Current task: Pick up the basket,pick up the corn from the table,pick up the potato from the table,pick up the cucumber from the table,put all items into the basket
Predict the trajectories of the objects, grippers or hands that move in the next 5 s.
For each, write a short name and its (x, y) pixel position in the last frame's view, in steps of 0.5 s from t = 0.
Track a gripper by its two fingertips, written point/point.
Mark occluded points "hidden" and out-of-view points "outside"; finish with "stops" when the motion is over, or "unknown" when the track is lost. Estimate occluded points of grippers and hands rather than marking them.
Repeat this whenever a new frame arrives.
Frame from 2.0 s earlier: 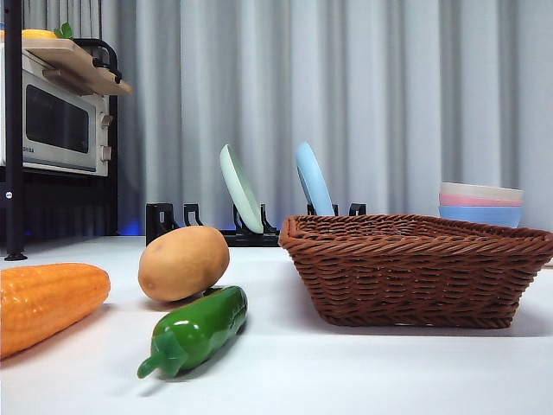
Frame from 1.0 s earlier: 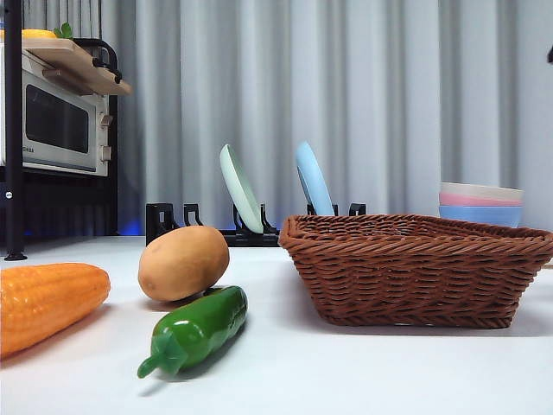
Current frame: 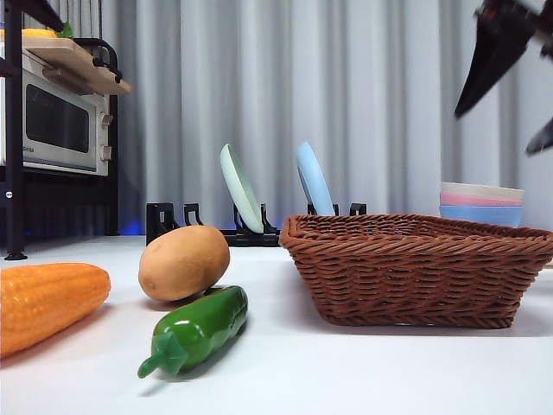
brown wicker basket: (416, 271) (417, 271) (430, 262) (443, 140) (444, 118) (427, 121) (387, 125) (375, 122) (380, 126) stops
tan potato: (184, 263) (184, 263) (184, 263) (184, 263) (184, 262) (182, 260) hidden (352, 66) (378, 90) (366, 94) (366, 95)
left gripper: (62, 28)/(17, 73) (82, 23)/(40, 74) (102, 32)/(59, 80) (177, 150)/(108, 177) (218, 256)/(153, 256) (213, 257)/(161, 249) outside (393, 48)/(323, 78) (397, 24)/(302, 74) outside (90, 205)/(4, 192)
right gripper: (457, 116)/(528, 152) (441, 220)/(509, 238) (462, 234)/(482, 243) (487, 105)/(506, 116) (499, 82)/(518, 93) (473, 83)/(492, 93) (414, 85)/(433, 93) (407, 78)/(426, 86) (413, 78)/(432, 86) stops

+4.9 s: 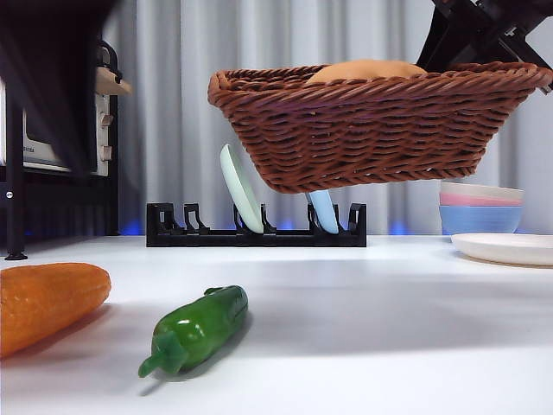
brown wicker basket: (381, 126) (381, 126) (381, 127) (379, 128) (378, 128) (379, 123) (399, 118) (421, 121) (424, 122) (424, 122) (397, 121)
tan potato: (366, 95) (366, 95) (366, 96) (365, 97) (364, 97) (367, 95) (388, 101) (412, 110) (416, 111) (415, 110) (388, 95)
orange corn cob: (41, 309) (42, 307) (51, 214) (195, 118) (286, 79) (296, 101) (323, 105) (353, 111) (358, 112) (357, 111) (321, 102)
left gripper: (85, 177)/(0, 164) (108, 307)/(19, 296) (26, 219)/(19, 204) (212, 116)/(178, 120) (330, 43)/(271, 75) (341, 26)/(269, 81) (160, 0)/(79, 48) (256, 231)/(160, 230) (251, 344)/(190, 323) outside outside
right gripper: (412, 77)/(432, 86) (412, 77)/(432, 86) (412, 77)/(432, 86) (411, 77)/(431, 86) (410, 77)/(430, 86) (412, 77)/(432, 85) (433, 82)/(453, 91) (460, 88)/(479, 97) (464, 89)/(483, 98) (463, 89)/(482, 97) (435, 79)/(454, 88)

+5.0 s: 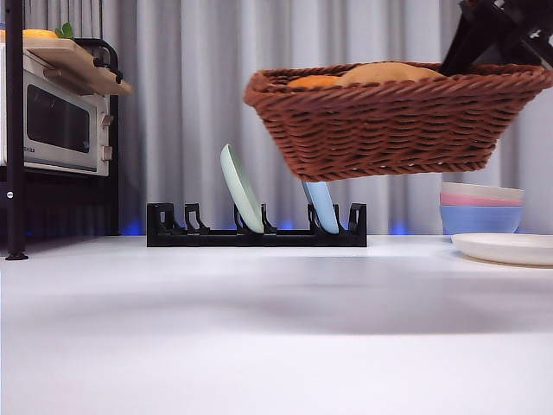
brown wicker basket: (398, 121) (372, 122) (346, 212) (347, 271) stops
tan potato: (389, 95) (359, 90) (348, 187) (345, 246) stops
orange corn cob: (322, 102) (289, 97) (284, 199) (288, 252) stops
right gripper: (436, 80)/(455, 88) (407, 75)/(427, 83) (390, 169)/(410, 178) (374, 212)/(419, 224) (392, 63)/(457, 106) outside outside outside outside outside outside

